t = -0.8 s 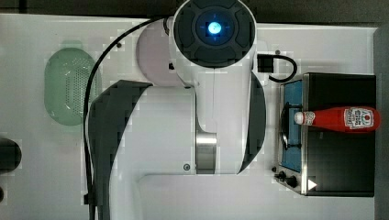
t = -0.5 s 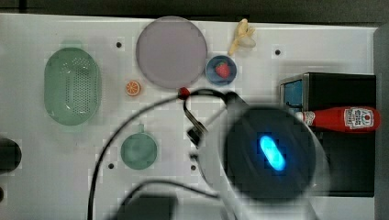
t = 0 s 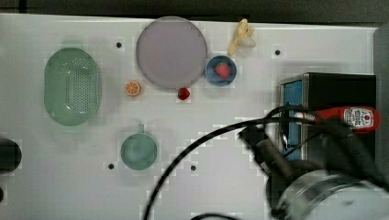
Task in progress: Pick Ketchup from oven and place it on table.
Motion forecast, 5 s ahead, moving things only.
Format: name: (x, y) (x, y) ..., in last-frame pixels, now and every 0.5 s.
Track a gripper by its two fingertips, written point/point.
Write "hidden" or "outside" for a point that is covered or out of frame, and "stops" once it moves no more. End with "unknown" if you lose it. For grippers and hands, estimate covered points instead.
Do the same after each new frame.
red ketchup bottle: (342, 119) (342, 119) (342, 119) (342, 119) (341, 119) (340, 117) (339, 113) (313, 96) (283, 78) (191, 113) (204, 130)
gripper: (285, 185)/(255, 140) (320, 146)/(307, 108) (356, 145)/(349, 109) (375, 132)/(377, 98) (350, 140)/(351, 109) (354, 127)/(354, 105) (350, 130)/(349, 105) (353, 103)/(349, 73) (246, 77)/(228, 49) (197, 106)/(180, 90) (213, 125)/(200, 110)

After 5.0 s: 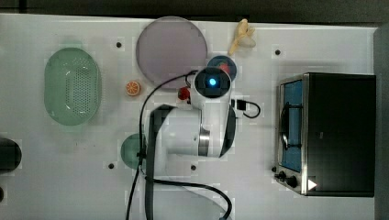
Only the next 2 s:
gripper: (214, 127)/(201, 111) (215, 138)/(198, 120) (216, 125)/(197, 104) (240, 71)/(205, 32) (254, 106)/(215, 63)

